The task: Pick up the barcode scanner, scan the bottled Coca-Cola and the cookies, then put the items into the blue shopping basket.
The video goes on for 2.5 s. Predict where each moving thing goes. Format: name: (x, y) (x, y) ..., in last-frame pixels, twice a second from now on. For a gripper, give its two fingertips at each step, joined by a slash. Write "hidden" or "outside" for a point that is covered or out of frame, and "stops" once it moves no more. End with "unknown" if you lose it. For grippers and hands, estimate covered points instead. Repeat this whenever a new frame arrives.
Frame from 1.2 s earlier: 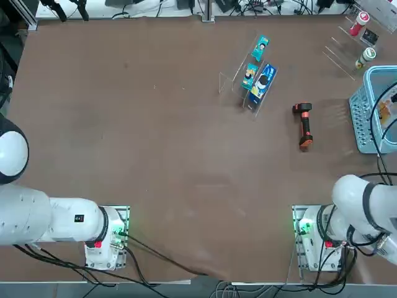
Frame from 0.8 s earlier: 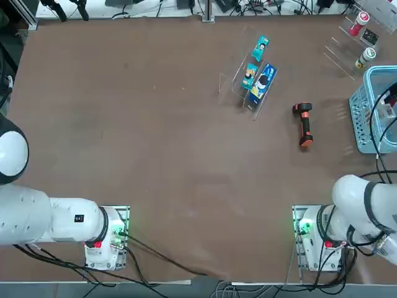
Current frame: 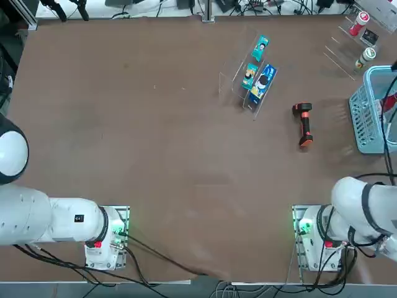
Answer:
right gripper: (392, 69)/(396, 70) (377, 33)/(394, 32) (352, 24)/(376, 24) (336, 24)/(360, 25) (337, 26)/(360, 27) (338, 28)/(360, 29)

